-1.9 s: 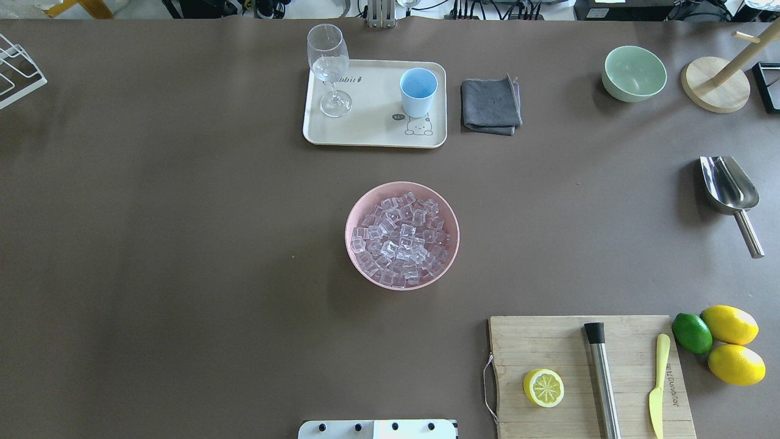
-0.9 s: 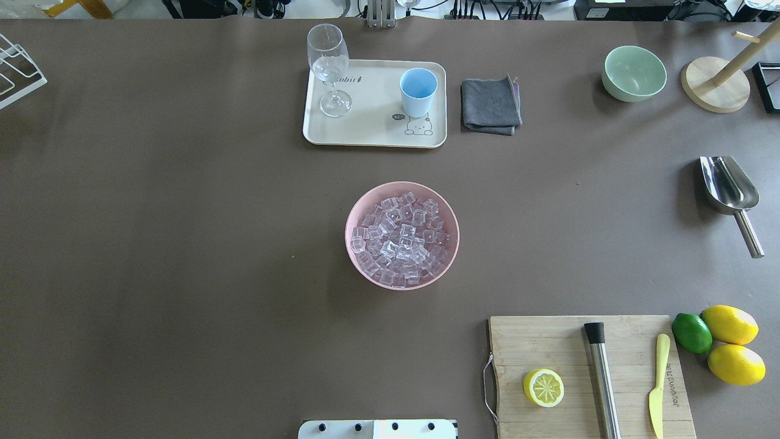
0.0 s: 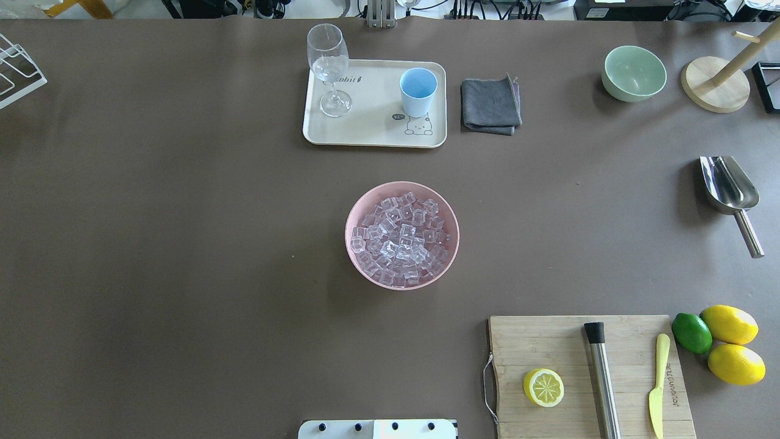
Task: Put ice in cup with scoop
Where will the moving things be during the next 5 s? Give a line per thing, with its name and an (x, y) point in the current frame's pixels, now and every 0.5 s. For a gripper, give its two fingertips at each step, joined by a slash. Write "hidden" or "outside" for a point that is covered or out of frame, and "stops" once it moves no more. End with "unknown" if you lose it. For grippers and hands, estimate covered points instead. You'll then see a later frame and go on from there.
metal scoop: (731, 194) (731, 194) (731, 194) (731, 194) (732, 194) (735, 190) (719, 173) (692, 153) (661, 144) (616, 172) (570, 199)
robot's left gripper: outside outside/(0, 155) (61, 140)/(91, 162) (111, 143)/(139, 166) (148, 150)/(171, 177) (206, 174)/(222, 206) (267, 203)/(275, 240) (311, 207)/(317, 248) (334, 220)/(334, 263) (346, 220)/(345, 262) (353, 218)/(352, 261)
robot's right gripper: outside (756, 208)/outside (743, 225)/outside (725, 228)/(768, 228) (729, 234)/(753, 235) (727, 229)/(737, 229) (710, 197)/(720, 195) (708, 176)/(716, 169) (687, 181)/(690, 170) (655, 190)/(653, 177) (620, 190)/(614, 177)

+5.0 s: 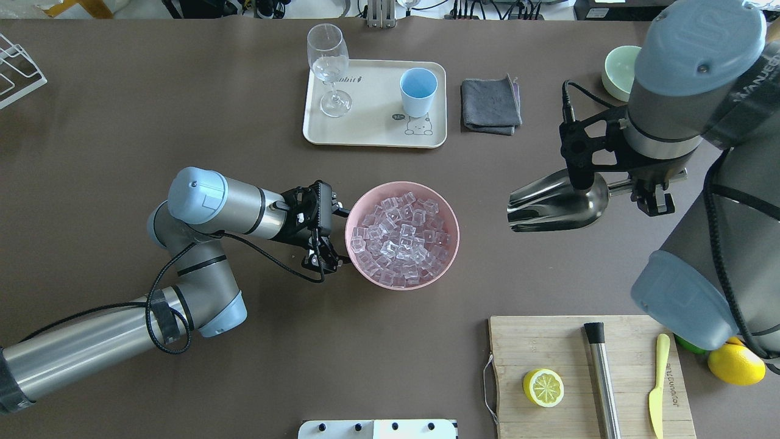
metal scoop: (573, 199) (518, 210) (486, 225) (474, 235) (458, 238) (439, 240) (425, 238) (424, 235) (425, 232) (430, 227) (431, 221)
pink bowl of ice: (402, 235) (402, 235) (402, 235) (403, 235) (403, 235) (402, 235) (404, 234) (405, 232) (405, 230) (408, 225) (409, 221)
clear ice cubes: (412, 240) (412, 240) (412, 240) (412, 241) (406, 241) (399, 241) (391, 238) (389, 234) (389, 229) (392, 222) (392, 215)
robot's right gripper: (622, 191)/(617, 179) (568, 189)/(563, 178) (539, 202)/(533, 191) (533, 214)/(529, 203) (525, 216)/(521, 205) (512, 214)/(508, 203) (505, 217)/(502, 206) (496, 221)/(493, 210) (490, 221)/(489, 210) stops

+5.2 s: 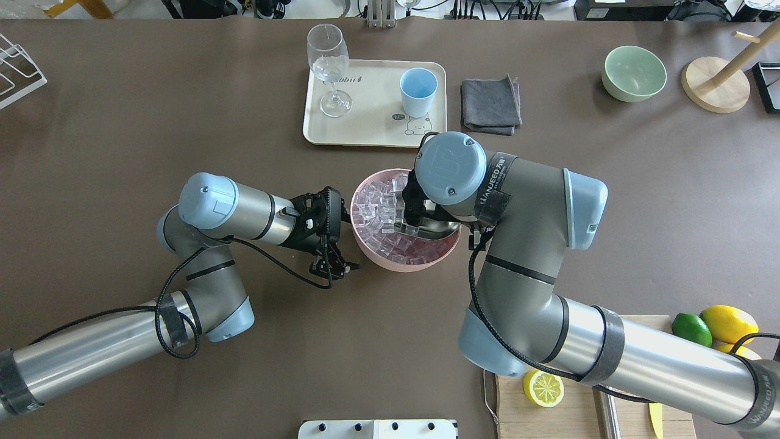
metal scoop: (430, 218) (426, 214) (424, 210) (423, 206) (444, 205) (478, 186) (492, 148) (484, 124) (473, 109) (465, 100) (460, 97)
clear ice cubes: (391, 212) (389, 206) (389, 200) (393, 194) (427, 199) (472, 191) (489, 152) (479, 125) (466, 111) hidden hidden
robot's left gripper: (357, 225)/(356, 267) (357, 225)/(356, 268) (356, 226)/(355, 268) (355, 226)/(355, 268) (354, 224)/(353, 266) (327, 198)/(327, 239) (282, 162)/(283, 201) (225, 128)/(230, 162) (190, 115)/(200, 147) (176, 112)/(188, 142) (169, 116)/(181, 146)
robot's right gripper: (487, 226)/(487, 215) (481, 225)/(482, 214) (478, 224)/(480, 213) (473, 224)/(476, 213) (495, 232)/(499, 221) (513, 228)/(518, 218) (520, 191)/(528, 184) (508, 173)/(517, 167) (487, 136)/(496, 131) (479, 123)/(489, 118) (475, 131)/(486, 126)

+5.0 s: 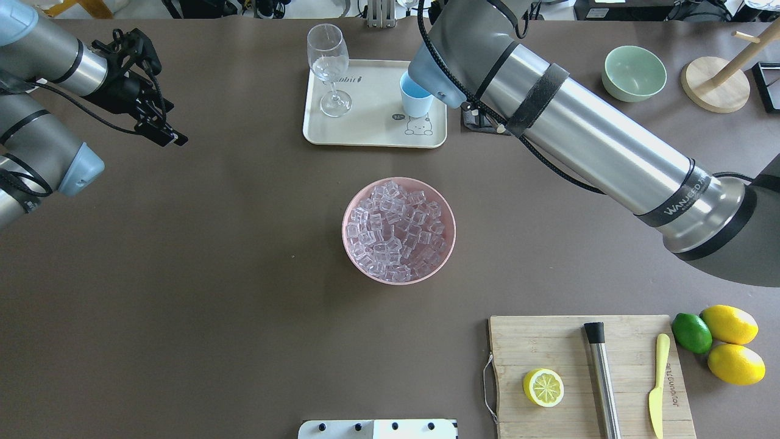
metal scoop: (461, 98) (453, 95) (448, 92) (445, 90) (445, 90) (449, 91) (485, 92) (607, 89) (660, 97) (698, 122) (720, 150)
robot's left gripper: (169, 116)/(181, 146) (164, 120)/(177, 148) (163, 123)/(177, 151) (164, 125)/(178, 153) (162, 126)/(177, 154) (131, 116)/(150, 140) (24, 94)/(57, 108) outside outside outside outside
robot's right gripper: (476, 130)/(487, 126) (465, 139)/(476, 134) (461, 138)/(471, 133) (462, 135)/(472, 130) (463, 134)/(473, 129) (468, 134)/(479, 129) (530, 129)/(541, 124) (638, 139)/(650, 135) (695, 145)/(707, 141) (728, 173)/(740, 171) (733, 201)/(745, 200)

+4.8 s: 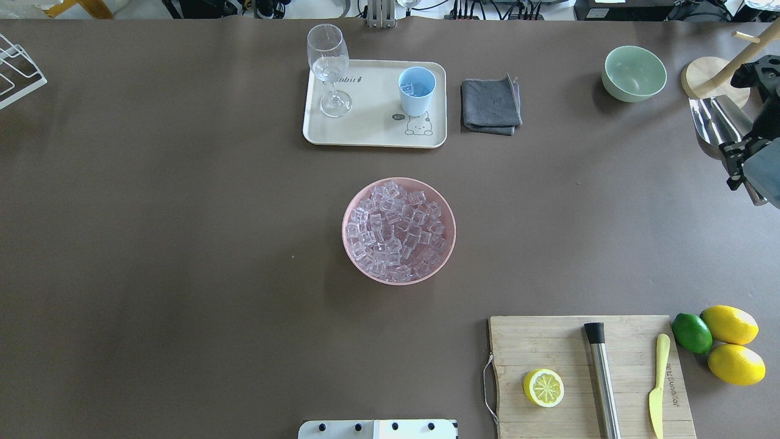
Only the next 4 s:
metal scoop: (724, 139) (711, 172) (701, 190) (697, 195) stops
robot's right gripper: (732, 194)/(744, 193) (724, 216)/(735, 216) (706, 237)/(717, 236) (699, 241)/(712, 241) (682, 234)/(730, 232) (722, 181)/(772, 184) outside outside outside

